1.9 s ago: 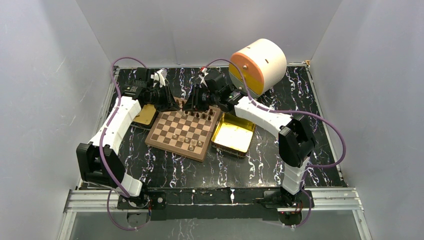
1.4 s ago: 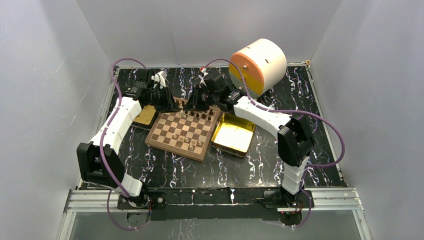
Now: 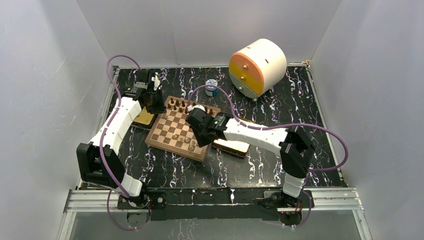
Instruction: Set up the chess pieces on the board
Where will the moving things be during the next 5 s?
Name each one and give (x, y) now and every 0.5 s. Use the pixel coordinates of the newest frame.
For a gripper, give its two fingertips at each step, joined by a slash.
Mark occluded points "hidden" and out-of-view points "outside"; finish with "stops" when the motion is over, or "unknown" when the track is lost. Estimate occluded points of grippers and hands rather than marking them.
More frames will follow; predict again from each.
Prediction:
light wooden chess piece: (168, 117) hidden hidden hidden hidden hidden hidden hidden (172, 115) (184, 109) (191, 106)
robot's left gripper: (163, 112)/(166, 111) (159, 109)/(161, 109) (158, 109)/(160, 108) (158, 109)/(161, 108) (159, 110)/(161, 109) (159, 110)/(161, 110) (159, 110)/(161, 109) (159, 111)/(161, 111) (166, 112)/(168, 112) (180, 106)/(182, 105) (189, 103)/(190, 102)
robot's right gripper: (200, 144)/(202, 143) (198, 147)/(201, 146) (199, 148)/(201, 147) (198, 148)/(200, 147) (198, 149)/(200, 148) (197, 149)/(200, 148) (197, 149)/(200, 148) (195, 149)/(200, 147) (192, 143)/(200, 140) (197, 115)/(207, 118) (197, 100)/(202, 108)

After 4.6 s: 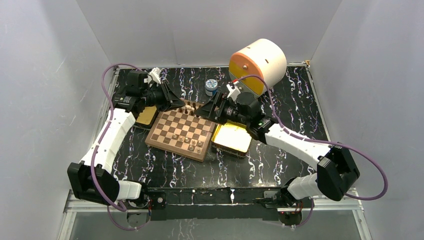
light wooden chess piece: (188, 107) (192, 105) (195, 104) (198, 103) (198, 101) hidden hidden hidden hidden hidden hidden
robot's left gripper: (183, 105)/(185, 104) (189, 103)/(191, 101) (192, 101)/(193, 99) (193, 102)/(194, 101) (193, 104)/(194, 102) (180, 117)/(182, 116) (173, 131)/(175, 130) (178, 140)/(180, 140) (181, 142)/(184, 142) stops
robot's right gripper: (195, 111)/(204, 116) (197, 100)/(202, 110) (197, 99)/(201, 108) (201, 99)/(202, 104) (202, 100)/(202, 101) (208, 110)/(209, 111) (217, 115)/(218, 115) (220, 118)/(221, 119) stops

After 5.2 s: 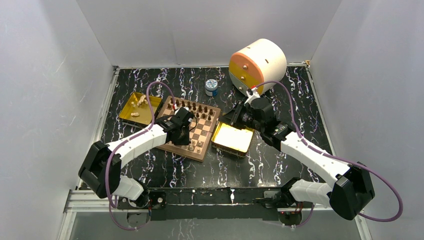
robot's left gripper: (184, 143)/(186, 143) (183, 144)/(186, 144) (183, 144)/(186, 144) (183, 143)/(186, 143) (183, 143)/(186, 143) (183, 140)/(188, 141) (174, 126)/(179, 124) (165, 118)/(169, 116) (166, 127)/(170, 125) (169, 122)/(174, 122) (186, 123)/(191, 123)
robot's right gripper: (220, 118)/(221, 119) (220, 118)/(221, 119) (220, 118)/(221, 119) (220, 118)/(221, 119) (220, 118)/(222, 119) (221, 120)/(222, 121) (210, 121)/(212, 121) (197, 128)/(199, 127) (195, 129)/(199, 128) (194, 128)/(200, 126) (204, 129)/(212, 127)

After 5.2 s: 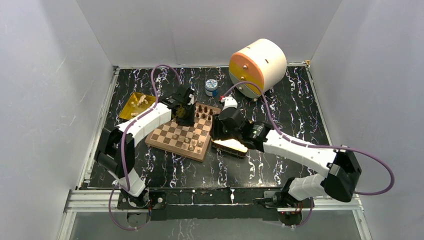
robot's left gripper: (189, 126)/(193, 126) (195, 131)/(199, 131) (193, 131)/(198, 132) (193, 132)/(195, 132) (186, 120)/(188, 120) (163, 120)/(165, 120) (164, 132)/(166, 132) (167, 133)/(168, 133) stops
robot's right gripper: (210, 133)/(218, 131) (215, 134)/(224, 133) (216, 134)/(224, 133) (216, 135)/(224, 134) (212, 135)/(228, 133) stops

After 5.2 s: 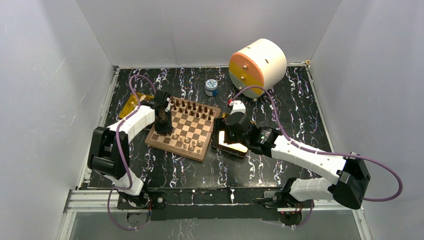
robot's left gripper: (167, 134)/(170, 134) (164, 129)/(169, 128) (149, 105)/(153, 104) (130, 102)/(133, 101) (131, 104)/(135, 102) (131, 104)/(134, 102) (132, 104)/(134, 103) (132, 104)/(134, 103) (131, 104)/(133, 103) (142, 116)/(144, 115) (148, 129)/(151, 129)

